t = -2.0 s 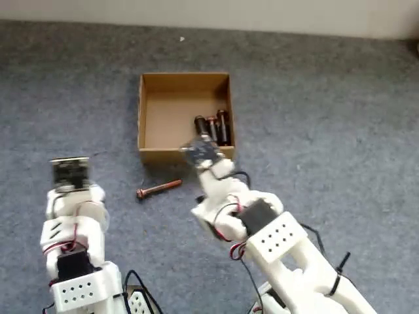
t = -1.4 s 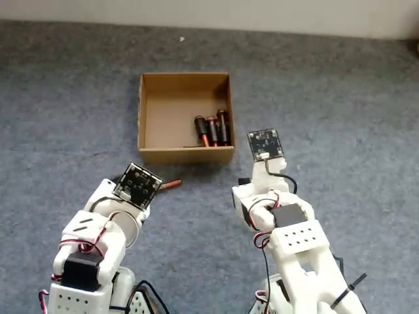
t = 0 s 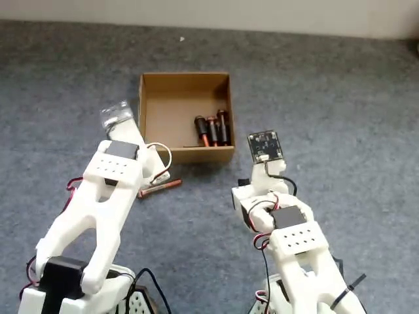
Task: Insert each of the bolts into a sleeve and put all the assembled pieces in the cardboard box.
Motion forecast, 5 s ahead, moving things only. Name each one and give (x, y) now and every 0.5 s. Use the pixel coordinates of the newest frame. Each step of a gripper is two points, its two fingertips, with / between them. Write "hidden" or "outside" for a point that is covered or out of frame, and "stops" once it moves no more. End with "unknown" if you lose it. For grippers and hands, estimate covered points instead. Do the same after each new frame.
copper bolt: (159, 189) (159, 189) (156, 191) (149, 190) (141, 178) (152, 178) (161, 170) (172, 166) (184, 164) (187, 160) (183, 157)
black sleeve: (245, 186) (245, 186) (245, 186) (245, 186) (245, 186) (245, 185) (244, 184) (232, 189) (217, 195) (207, 196) (204, 191)
left gripper: (138, 186)/(154, 178) (145, 199)/(168, 175) (149, 201)/(168, 179) (144, 191)/(151, 185) (135, 178)/(142, 172) (147, 168)/(157, 162) (156, 160)/(168, 158) (166, 158)/(178, 156) (176, 157)/(188, 156) (179, 154)/(190, 152) (174, 151)/(186, 148)
right gripper: (238, 190)/(252, 187) (238, 190)/(252, 187) (238, 190)/(252, 187) (238, 190)/(252, 187) (238, 190)/(252, 187) (238, 188)/(253, 185) (236, 187)/(252, 183) (224, 192)/(240, 187) (210, 199)/(224, 192) (199, 200)/(213, 190) (196, 193)/(209, 183)

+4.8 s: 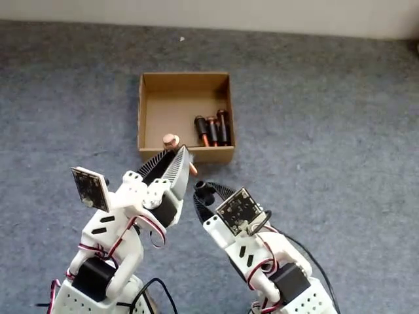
copper bolt: (182, 156) (185, 159) (193, 170) (198, 184) (208, 188) (222, 186) (211, 165) (193, 131) stops
black sleeve: (204, 192) (204, 190) (204, 191) (200, 190) (207, 187) (220, 183) (209, 163) (190, 128) (186, 127) stops
left gripper: (173, 150)/(185, 147) (176, 152)/(187, 149) (185, 164)/(197, 161) (188, 178)/(214, 183) (163, 180)/(186, 186) (132, 179)/(139, 178) (135, 189)/(141, 189) stops
right gripper: (196, 194)/(209, 184) (196, 192)/(209, 182) (196, 192)/(209, 181) (193, 194)/(207, 181) (200, 189)/(214, 177) (212, 183)/(226, 174) (202, 164)/(216, 156) (184, 132)/(197, 124) (187, 142)/(200, 134) (205, 171)/(218, 164) (232, 190)/(239, 186)

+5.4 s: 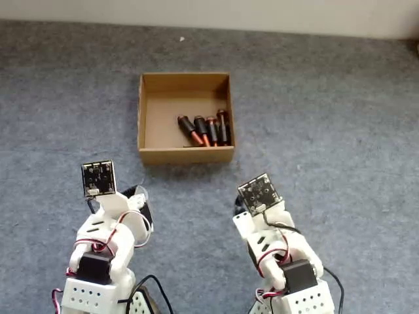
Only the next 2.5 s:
left gripper: (136, 186)/(141, 187) (135, 188)/(141, 188) (129, 201)/(135, 201) (123, 213)/(130, 215) (119, 221)/(126, 222) (119, 221)/(126, 222)
right gripper: (236, 201)/(242, 197) (248, 229)/(254, 226) stops

